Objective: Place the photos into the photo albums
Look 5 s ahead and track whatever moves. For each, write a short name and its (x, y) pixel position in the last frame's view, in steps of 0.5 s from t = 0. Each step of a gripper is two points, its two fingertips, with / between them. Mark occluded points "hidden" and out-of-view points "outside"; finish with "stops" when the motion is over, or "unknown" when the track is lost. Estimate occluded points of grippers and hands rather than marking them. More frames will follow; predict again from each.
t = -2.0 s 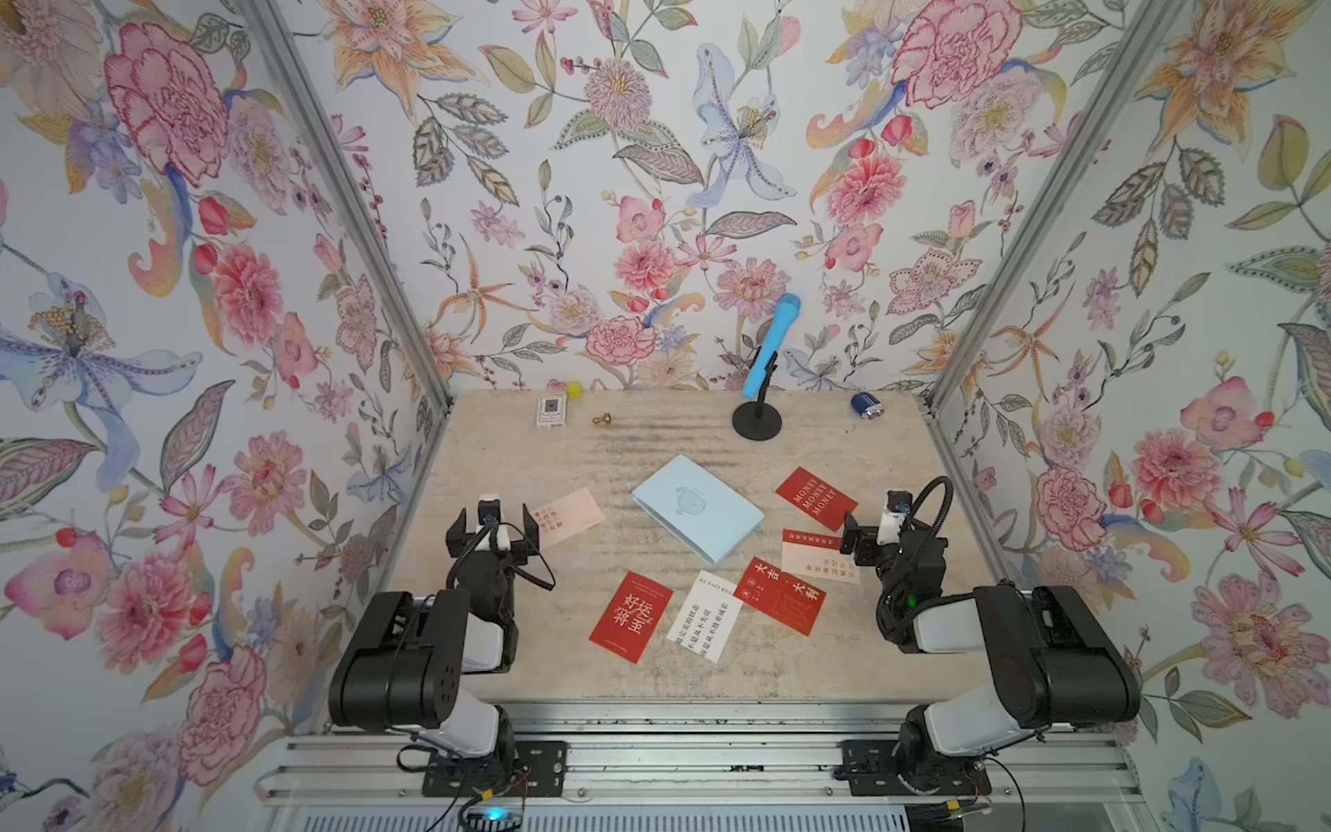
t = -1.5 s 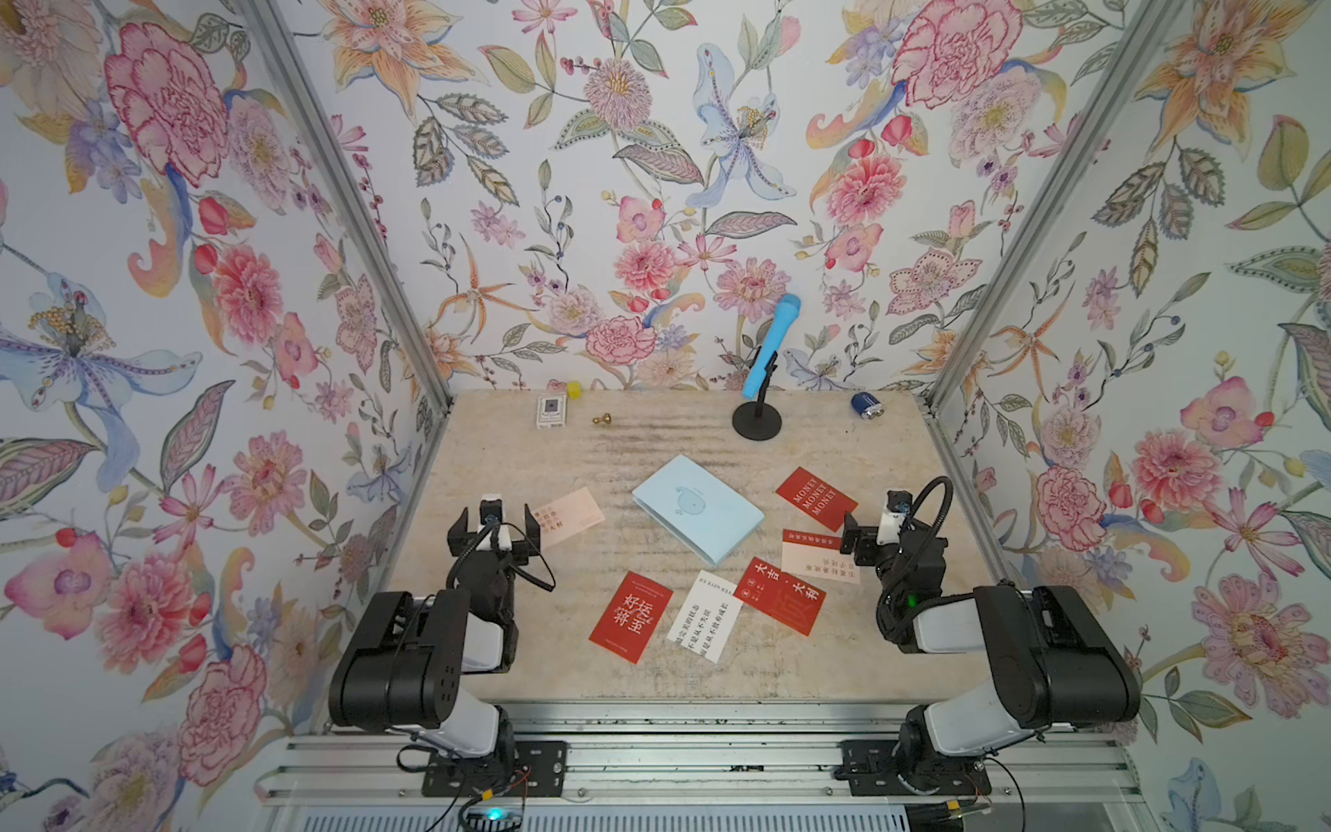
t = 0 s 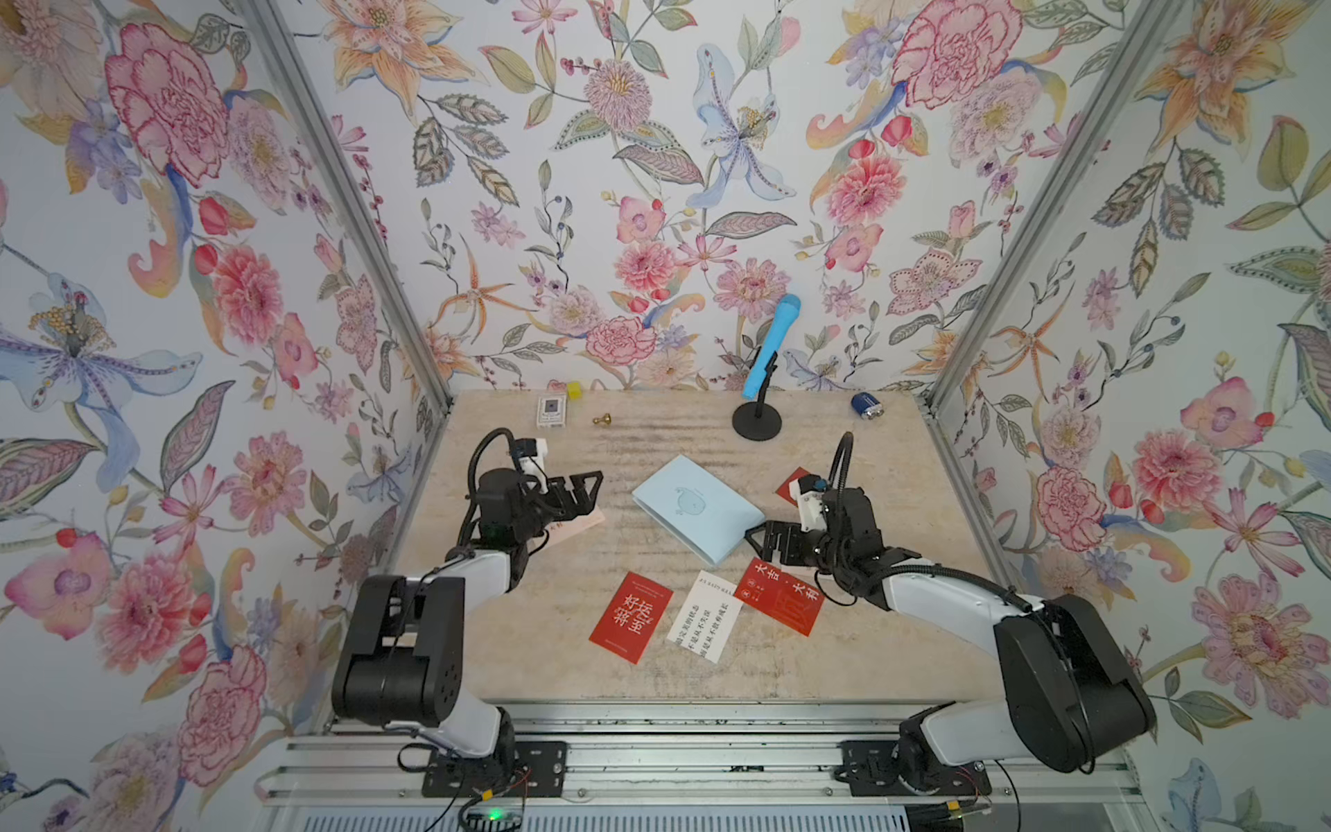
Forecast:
light blue photo album: (699, 510) (699, 510) (693, 505) (683, 499) (670, 500) (671, 501) (678, 505) (702, 507) (721, 522) stops
robot's left gripper: (565, 479)/(601, 475) (629, 460)/(659, 455) (638, 476)/(664, 471) (632, 499)/(655, 494) (626, 485)/(646, 481) (640, 477)/(660, 474) (690, 468)/(712, 470) (765, 483)/(789, 492) (803, 522)/(825, 528) (733, 475)/(760, 482) (609, 483)/(641, 481)
robot's right gripper: (748, 534)/(786, 537) (729, 544)/(760, 553) (721, 529)/(742, 536) (711, 511)/(730, 517) (694, 506)/(717, 512) (694, 513)/(717, 523) (711, 509)/(733, 522) (791, 500)/(810, 520) (840, 511)/(857, 536) (843, 521)/(862, 547) (796, 542)/(821, 564)

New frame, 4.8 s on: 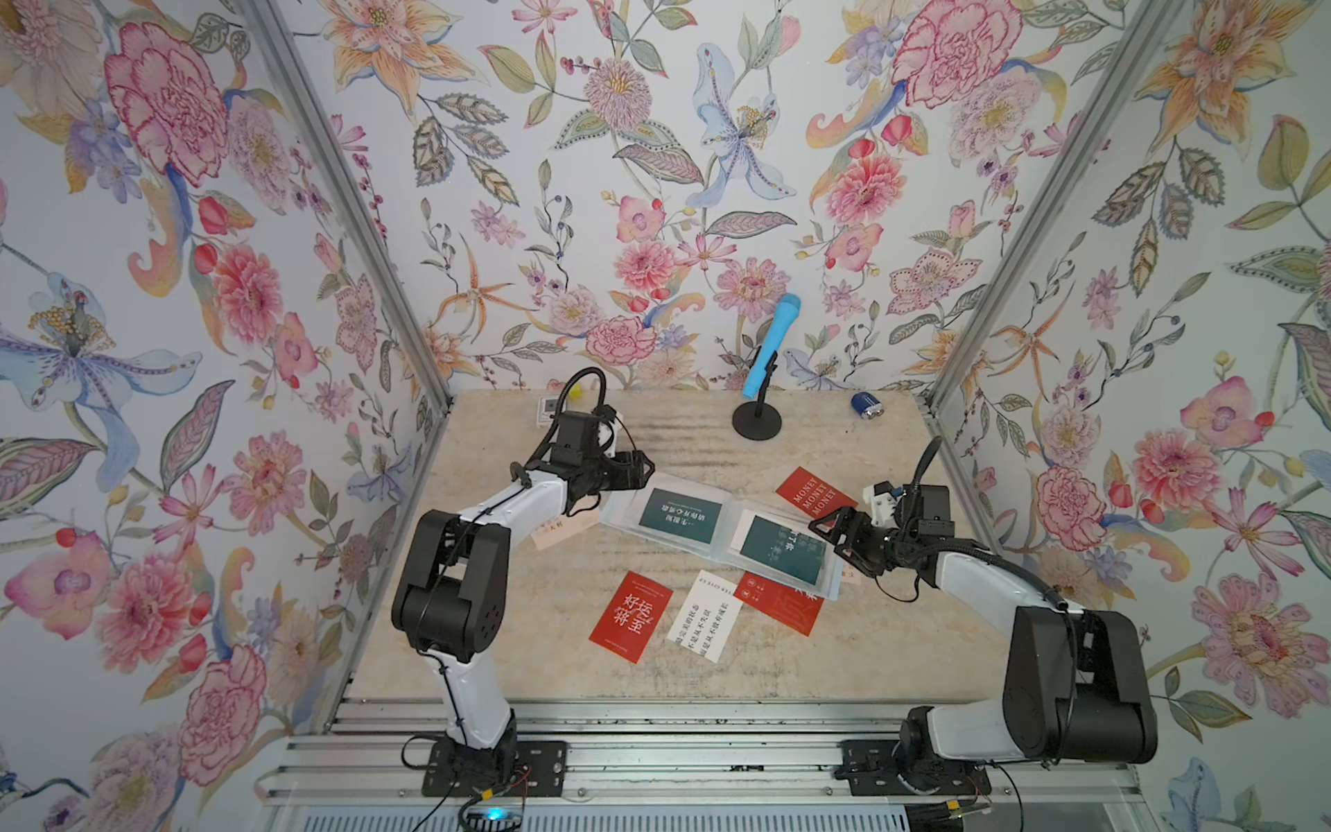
robot's left gripper: (624, 470)/(655, 468) (616, 495)/(646, 492) (636, 504)/(665, 500) (678, 513)/(703, 507) (728, 499)/(752, 495) (807, 512)/(832, 515) (642, 491)/(673, 492) (623, 505)/(654, 504) (643, 511)/(669, 507) (693, 517)/(714, 511) (754, 497)/(773, 493)
robot's right gripper: (811, 526)/(834, 549) (794, 547)/(820, 568) (792, 540)/(816, 560) (796, 535)/(820, 556) (823, 539)/(845, 564) (883, 526)/(905, 558) (824, 549)/(853, 575) (813, 546)/(842, 570) (810, 536)/(837, 560) (808, 533)/(835, 556) (841, 531)/(863, 559)

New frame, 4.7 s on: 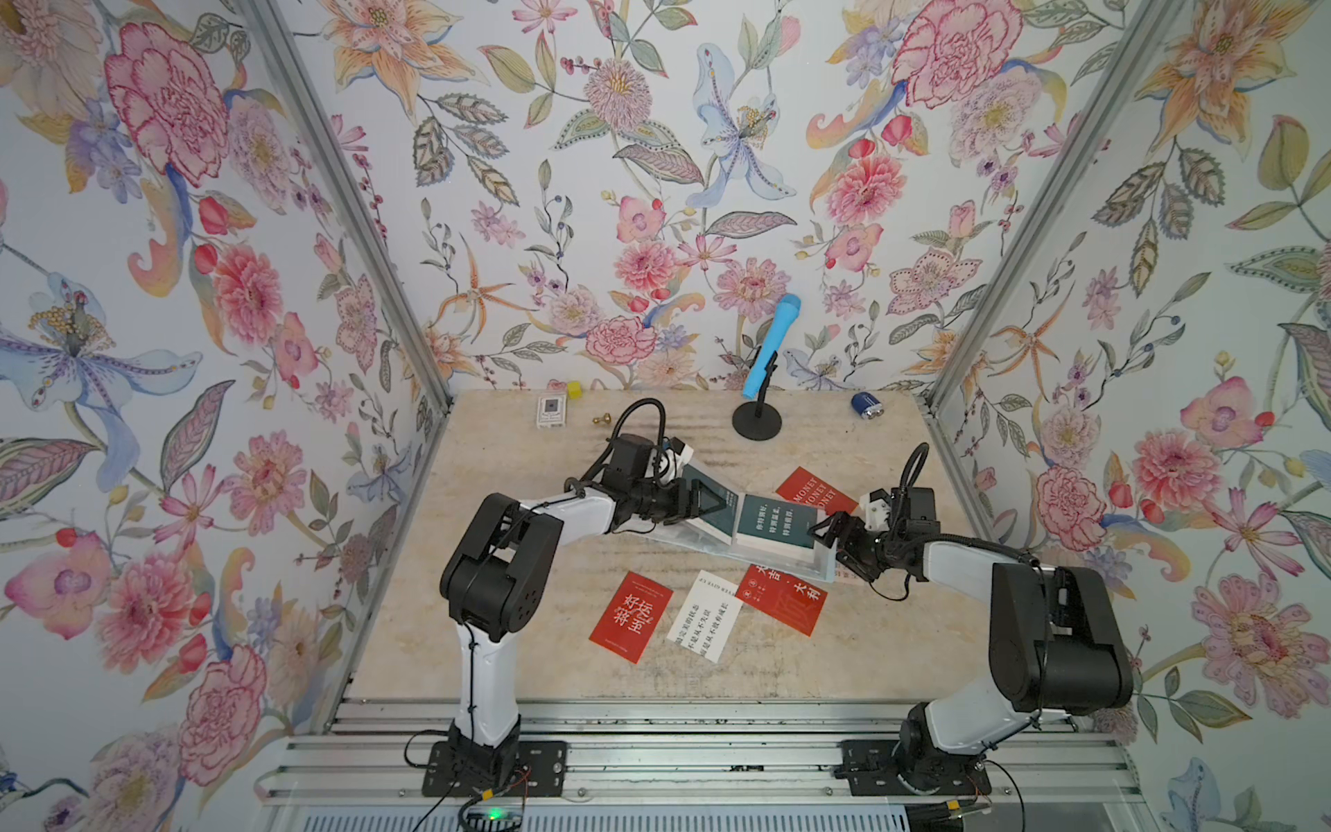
robot's left gripper: (705, 511)/(726, 505) (774, 502)/(794, 499) (660, 467)/(689, 465) (604, 500)/(636, 497) (612, 501)/(642, 498) (633, 506)/(661, 502) (677, 514)/(702, 509) (719, 493)/(744, 491) (728, 503)/(753, 501) (745, 504)/(769, 502) (759, 512)/(783, 511)
robot's right gripper: (809, 533)/(835, 557) (864, 521)/(886, 551) (821, 522)/(849, 546) (806, 539)/(836, 561) (807, 542)/(838, 564) (806, 531)/(835, 554) (802, 525)/(830, 547) (808, 526)/(835, 550) (838, 506)/(865, 532) (834, 471)/(863, 495) (772, 453)/(804, 472)

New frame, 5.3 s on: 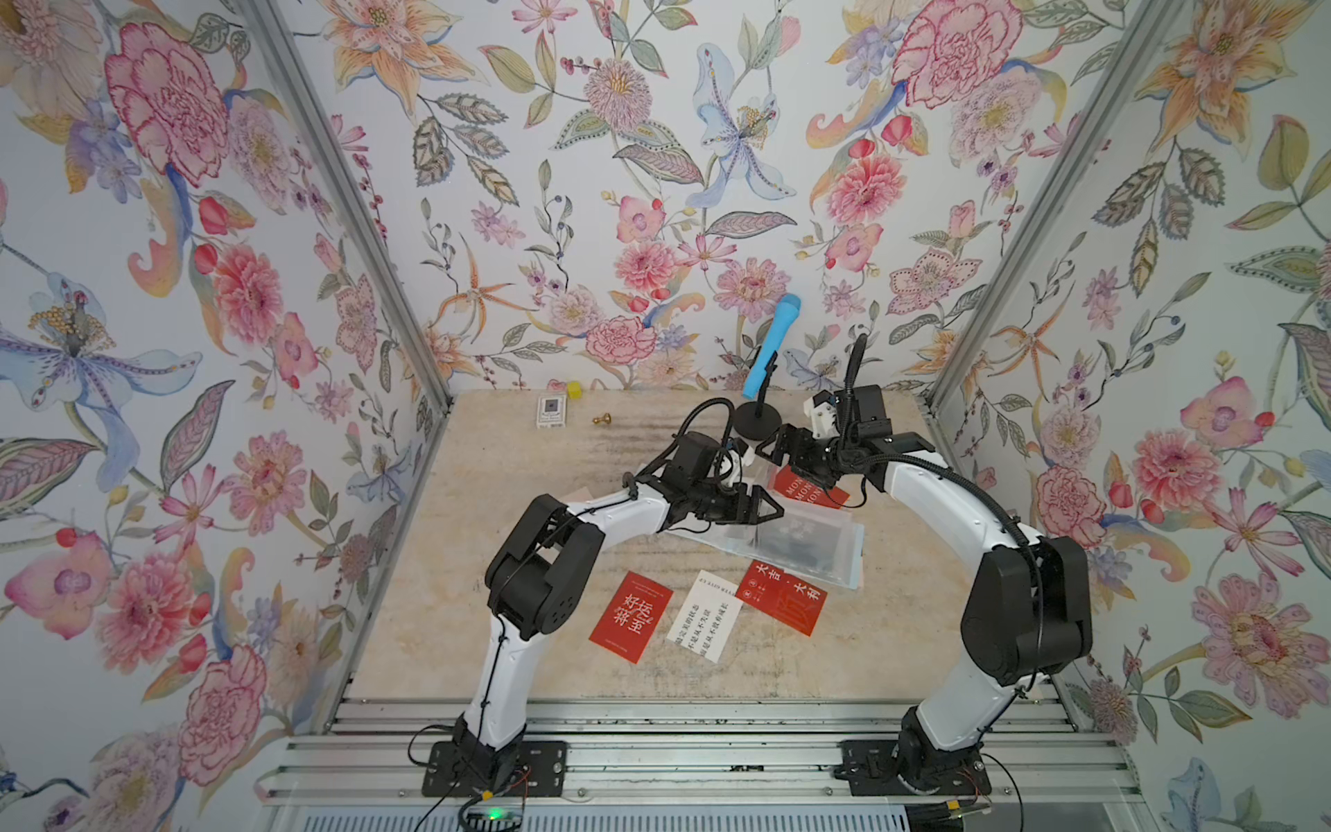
robot's left gripper: (758, 514)/(783, 513) (755, 513)/(781, 514) (726, 490)/(754, 491) (692, 490)/(721, 488) (688, 496)/(716, 495) (679, 506)/(707, 504) (680, 512)/(707, 510) (677, 519)/(704, 515) (677, 518)/(704, 516) (670, 516)/(698, 514) (626, 480)/(656, 476)
robot's right gripper: (758, 450)/(792, 468) (768, 463)/(796, 475) (784, 475)/(810, 487) (794, 489)/(821, 502) (823, 500)/(854, 515) (782, 517)/(812, 530) (805, 513)/(836, 527) (797, 523)/(828, 537) (761, 504)/(790, 516) (716, 493)/(743, 503) (677, 492)/(705, 501)

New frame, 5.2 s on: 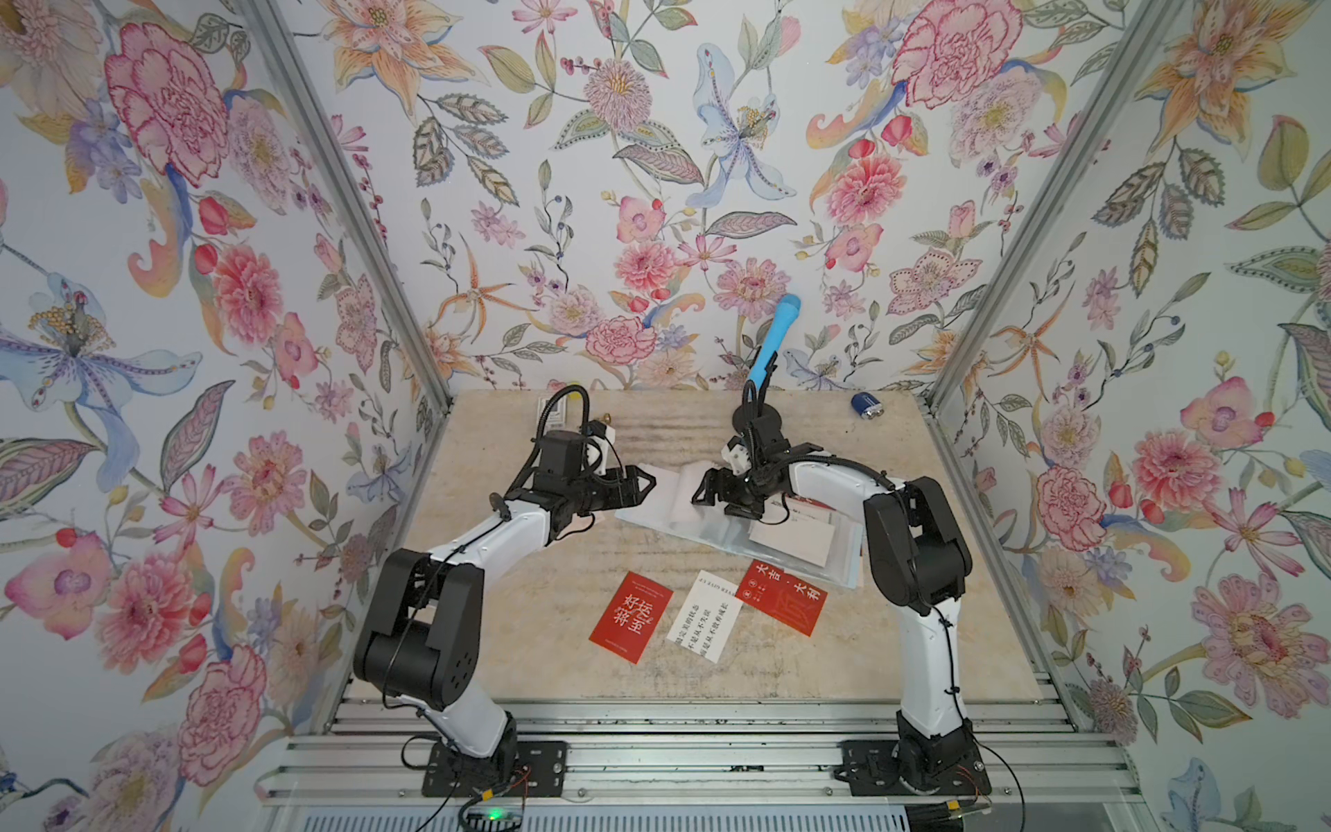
robot's left gripper: (625, 486)/(655, 482) (622, 485)/(652, 480) (623, 480)/(653, 475) (676, 544)/(700, 548) (712, 561)/(735, 568) (735, 564)/(759, 573) stops
robot's right gripper: (693, 501)/(723, 511) (718, 515)/(755, 527) (733, 511)/(771, 523) (766, 601)/(802, 617) (805, 610)/(836, 635) (793, 590)/(818, 614) (795, 578)/(814, 604) (796, 568)/(812, 593) (797, 597)/(816, 620) (795, 590)/(809, 609) (799, 585)/(811, 600)

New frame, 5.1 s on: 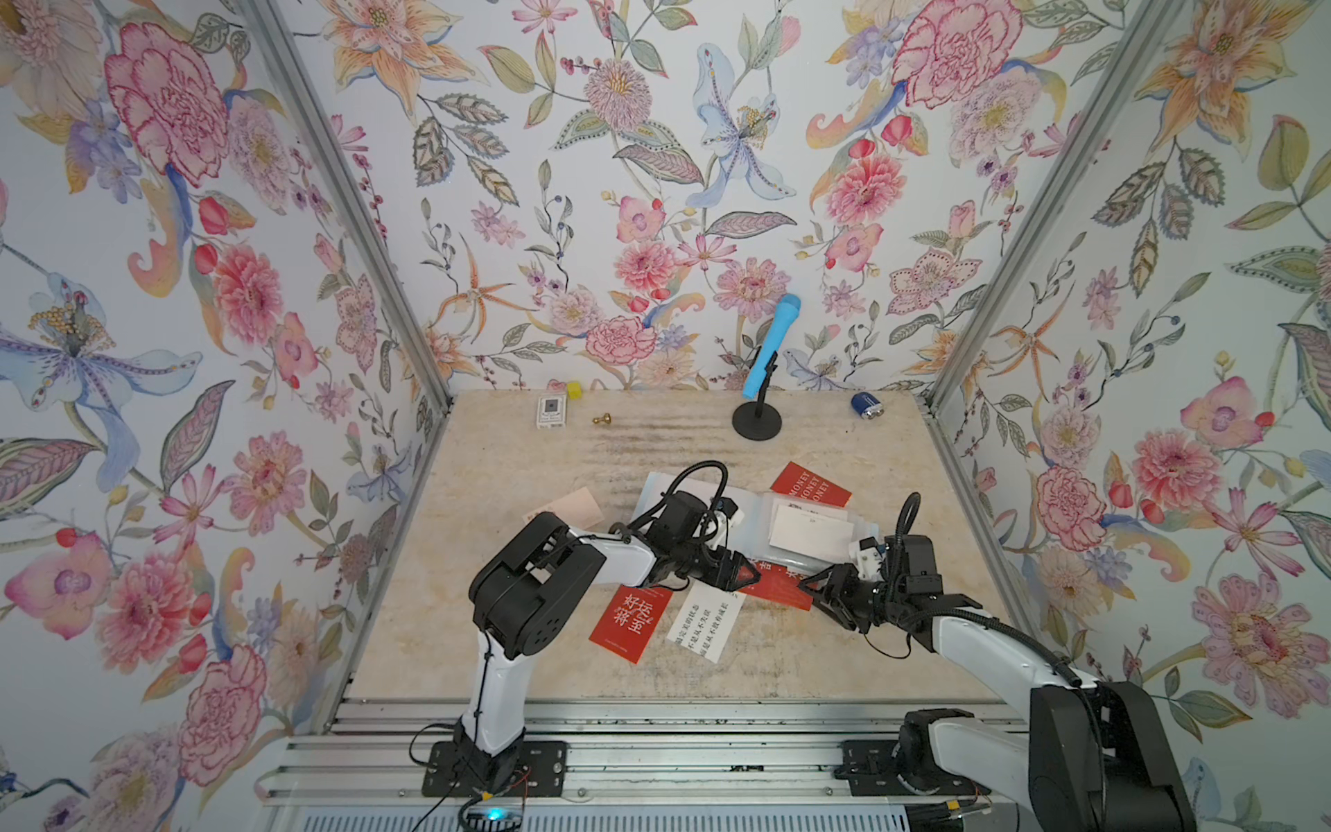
red card with large characters along one edge: (776, 587) (778, 582) (780, 582) (780, 593) (785, 574) (787, 547) (788, 537) (827, 534) (878, 529) (878, 531) (865, 532)
robot's left gripper: (738, 571)/(760, 580) (737, 575)/(758, 583) (736, 579)/(757, 588) (726, 578)/(749, 586) (714, 545)/(735, 549) (706, 525)/(726, 528) (667, 492)/(690, 490) (677, 420)/(703, 420) (730, 441)/(753, 444) (718, 475)/(740, 479) (678, 498)/(699, 500)
robot's right gripper: (799, 585)/(811, 600) (798, 583)/(805, 595) (804, 592)/(806, 594) (808, 603)/(808, 603) (811, 574)/(811, 574) (812, 551)/(812, 551) (812, 539)/(812, 539) (838, 534)/(838, 534) (905, 536)/(905, 537) (900, 538)/(900, 538) (881, 535)/(881, 535)

